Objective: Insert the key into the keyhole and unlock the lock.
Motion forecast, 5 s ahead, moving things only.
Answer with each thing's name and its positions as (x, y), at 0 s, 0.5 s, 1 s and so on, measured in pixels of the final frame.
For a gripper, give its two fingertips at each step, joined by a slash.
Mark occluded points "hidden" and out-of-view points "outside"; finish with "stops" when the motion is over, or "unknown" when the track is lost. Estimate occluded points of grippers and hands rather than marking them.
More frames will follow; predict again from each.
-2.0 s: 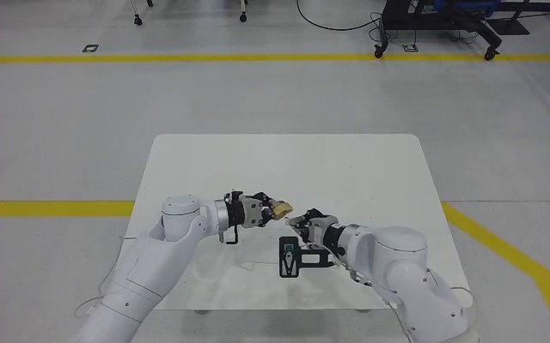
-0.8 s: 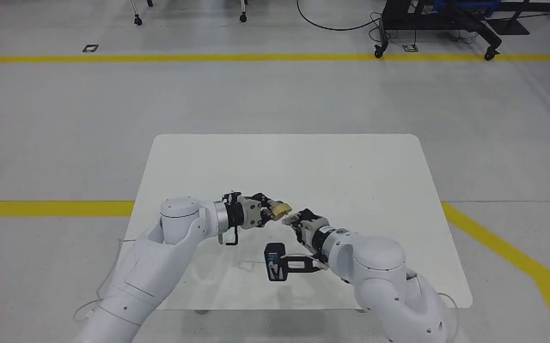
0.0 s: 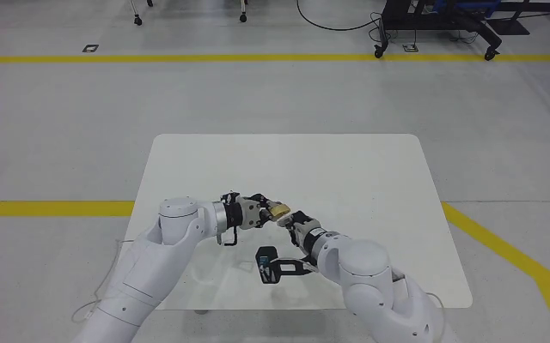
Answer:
brass padlock: (277, 209) (274, 207) (275, 206) (276, 207) (276, 207) (275, 206) (273, 200) (270, 195) (267, 188) (265, 181) (265, 181)
small silver key: (282, 219) hidden (284, 214) (284, 216) (282, 215) (281, 213) (279, 208) (278, 203) (275, 198) (272, 194) (273, 193)
robot's left gripper: (284, 206)/(284, 206) (282, 204)/(282, 204) (282, 203)/(282, 203) (282, 205)/(282, 204) (282, 204)/(282, 204) (282, 205)/(282, 205) (276, 195)/(276, 195) (275, 184)/(275, 183) (271, 172)/(271, 172) (272, 173)/(272, 173) (273, 176)/(273, 176)
robot's right gripper: (286, 220)/(285, 219) (289, 228)/(286, 203) (291, 225)/(290, 208) (288, 215)/(288, 214) (285, 215)/(285, 215) (284, 214)/(284, 214) (288, 233)/(289, 190) (285, 236)/(296, 181) (278, 227)/(279, 218) (273, 214)/(273, 213) (272, 205)/(273, 204)

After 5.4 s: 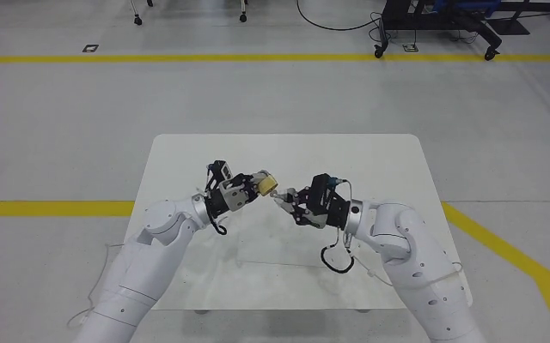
brass padlock: (266, 182) (261, 177) (269, 183) (267, 184) (269, 185) (270, 183) (271, 181) (274, 189) (279, 200) (283, 210) (282, 220)
small silver key: (273, 193) (269, 189) (278, 192) (276, 193) (276, 194) (279, 192) (281, 190) (286, 198) (291, 209) (294, 219) (292, 230)
robot's left gripper: (273, 176)/(272, 176) (266, 169)/(266, 169) (272, 175)/(272, 175) (271, 176)/(271, 176) (272, 178)/(272, 178) (271, 178)/(271, 177) (270, 173)/(270, 172) (268, 172)/(268, 172) (277, 183)/(277, 183) (283, 215)/(284, 215) (271, 224)/(289, 225)
robot's right gripper: (274, 198)/(274, 198) (276, 220)/(291, 179) (274, 222)/(295, 173) (277, 204)/(284, 183) (275, 199)/(279, 186) (277, 193)/(277, 193) (279, 191)/(279, 191) (284, 193)/(284, 192) (293, 198)/(314, 171) (330, 196)/(372, 150) (330, 196)/(372, 150)

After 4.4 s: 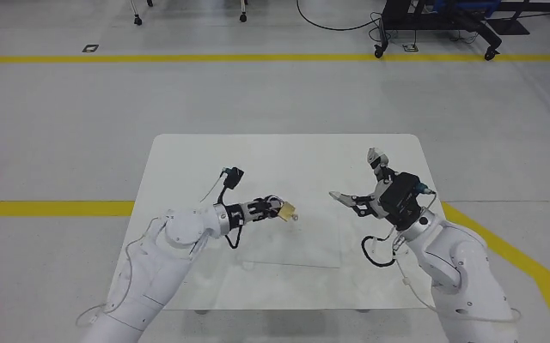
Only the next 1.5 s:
brass padlock: (283, 208) (282, 218) (282, 227) (282, 235)
small silver key: (295, 217) (293, 228) (290, 238) (289, 247)
robot's left gripper: (282, 203)/(282, 203) (275, 231)/(284, 231) (224, 162)/(252, 164) (160, 149)/(202, 154)
robot's right gripper: (328, 196)/(370, 151) (330, 196)/(372, 150) (330, 196)/(372, 150) (380, 149)/(437, 126)

